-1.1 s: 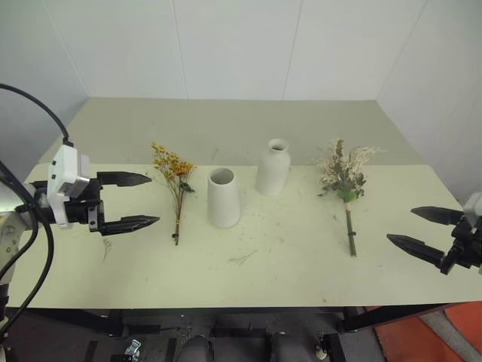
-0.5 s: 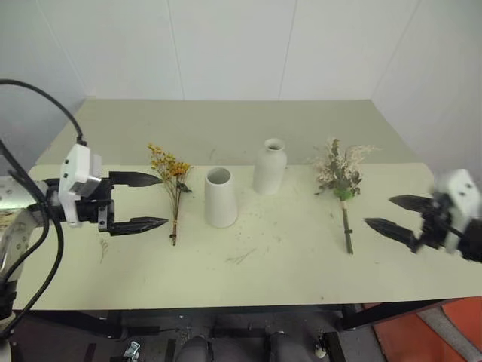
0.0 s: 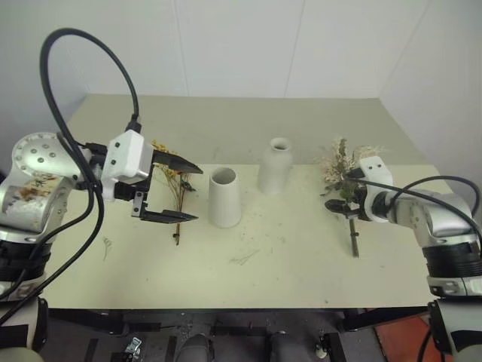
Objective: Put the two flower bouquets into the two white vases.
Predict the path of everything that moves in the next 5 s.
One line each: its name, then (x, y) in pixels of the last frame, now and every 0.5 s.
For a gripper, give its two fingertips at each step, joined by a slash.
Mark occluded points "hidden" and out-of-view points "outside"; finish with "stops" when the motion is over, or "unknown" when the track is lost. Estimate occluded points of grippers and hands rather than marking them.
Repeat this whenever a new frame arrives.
pink rose and cream bouquet: (345, 186) (345, 186) (360, 116) (367, 43) (332, 30) (307, 47) (292, 61) (276, 81) (266, 91) (271, 92) (274, 92)
left gripper: (203, 173)/(198, 218) (203, 184)/(198, 227) (200, 183)/(197, 227) (192, 180)/(191, 223) (169, 175)/(176, 213) (162, 173)/(170, 213) (162, 173)/(172, 212) (164, 172)/(175, 210) (149, 173)/(167, 202) (134, 185)/(163, 200) (156, 190)/(181, 202)
right gripper: (343, 176)/(325, 204) (346, 174)/(333, 204) (354, 124)/(344, 146) (357, 69)/(346, 81) (319, 48)/(311, 49) (295, 74)/(287, 73) (281, 93)/(274, 93) (276, 115)/(260, 119) (288, 143)/(261, 158) (297, 168)/(276, 196) (292, 167)/(273, 199)

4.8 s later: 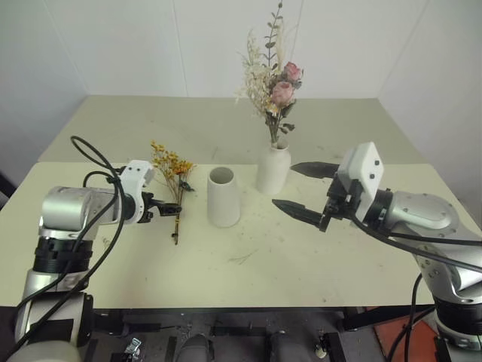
yellow flower bouquet: (173, 186) (168, 164) (163, 143) (152, 85) (183, 79) (209, 76) (207, 117) (200, 142) (207, 149) stops
left gripper: (154, 196)/(182, 209) (159, 181)/(180, 193) (164, 165)/(179, 177) (172, 122)/(178, 134) (201, 120)/(205, 128) (226, 121)/(227, 125) (222, 145)/(227, 153) (188, 162)/(198, 177) (141, 175)/(152, 199) (123, 171)/(135, 199) (120, 166)/(132, 194)
right gripper: (290, 167)/(272, 201) (295, 166)/(275, 197) (301, 165)/(278, 194) (307, 168)/(283, 195) (314, 174)/(289, 201) (320, 177)/(294, 204) (321, 175)/(294, 202) (318, 177)/(293, 204) (349, 184)/(324, 212) (392, 186)/(368, 216) (400, 191)/(377, 222)

